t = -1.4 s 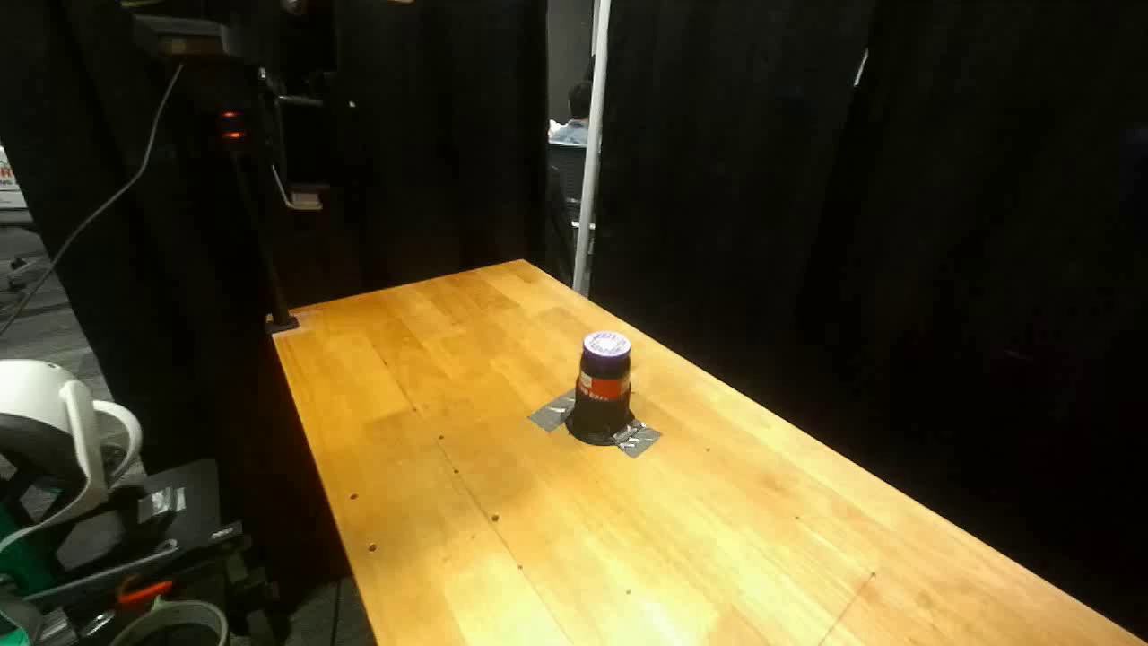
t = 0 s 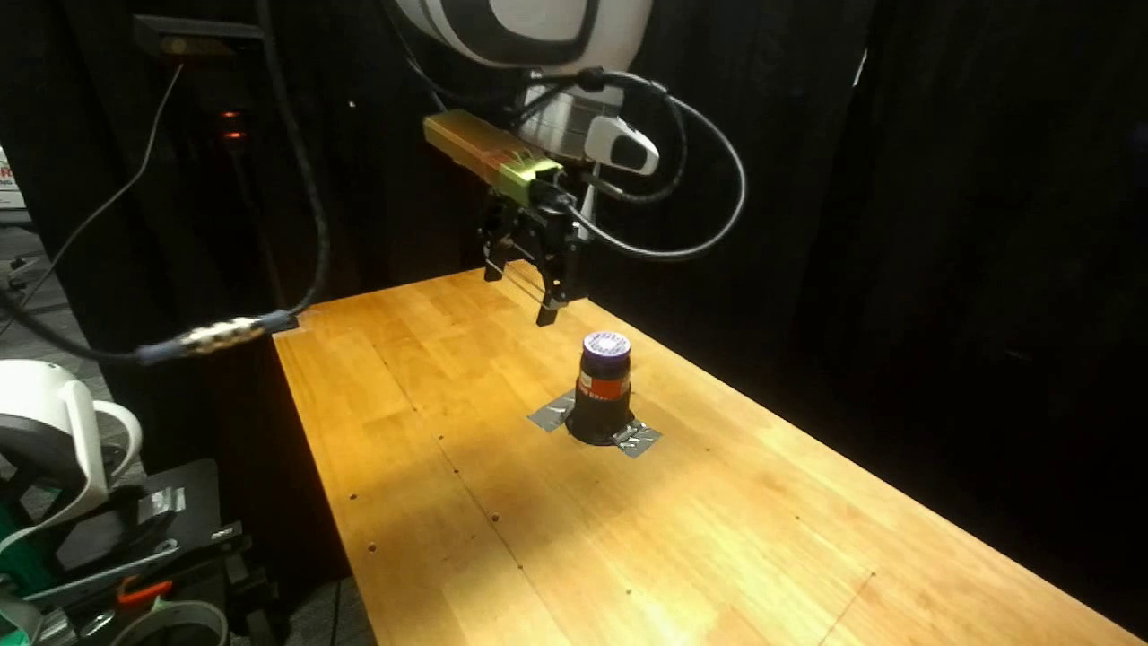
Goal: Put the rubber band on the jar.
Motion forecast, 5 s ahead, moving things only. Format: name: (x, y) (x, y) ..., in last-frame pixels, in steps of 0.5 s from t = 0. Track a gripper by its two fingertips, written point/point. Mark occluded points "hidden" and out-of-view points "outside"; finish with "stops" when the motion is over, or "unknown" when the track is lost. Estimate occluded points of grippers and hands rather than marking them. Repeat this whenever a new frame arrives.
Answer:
thin yellow rubber band: (522, 287) (560, 305) (597, 322) (621, 340) (612, 351) (604, 365) (602, 384) hidden hidden (603, 375) (603, 375)
gripper: (545, 323)/(496, 283) (603, 339)/(556, 304) (641, 349)/(595, 318) (644, 369)/(597, 339) (635, 384)/(587, 353) (618, 398)/(569, 364) (617, 422)/(576, 393) (615, 417)/(603, 411) (591, 410)/(580, 407) (549, 365)/(541, 364) (535, 378)/(528, 376)

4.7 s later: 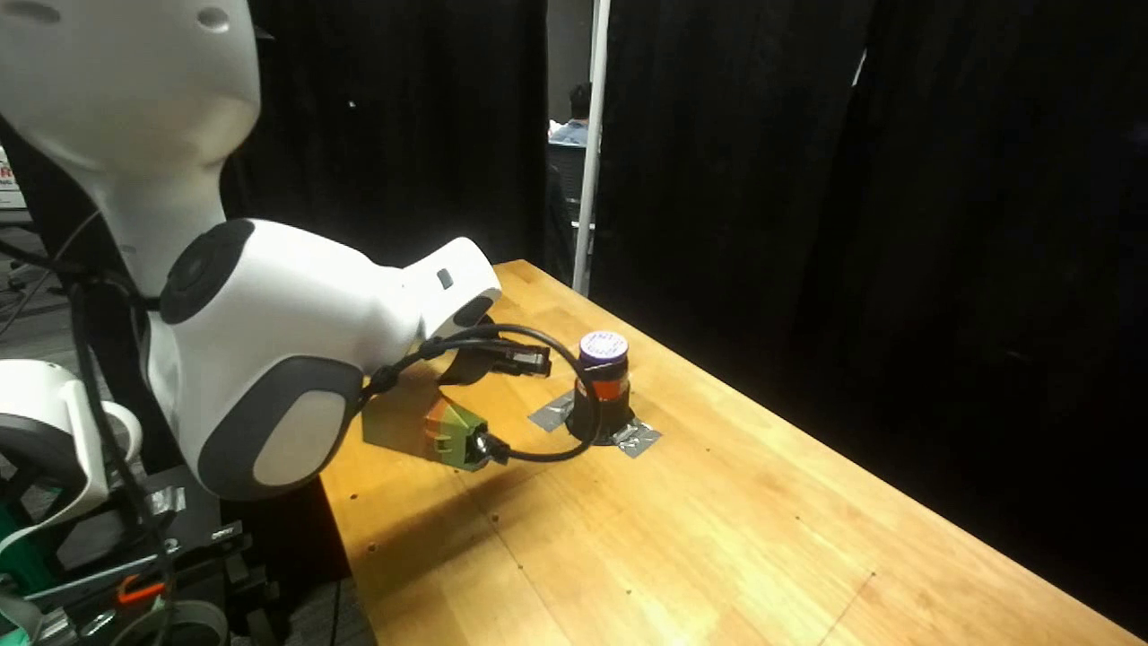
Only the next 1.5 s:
gripper: (543, 366)/(536, 365) (529, 385)/(522, 383) (533, 407)/(525, 405) (534, 427)/(496, 407)

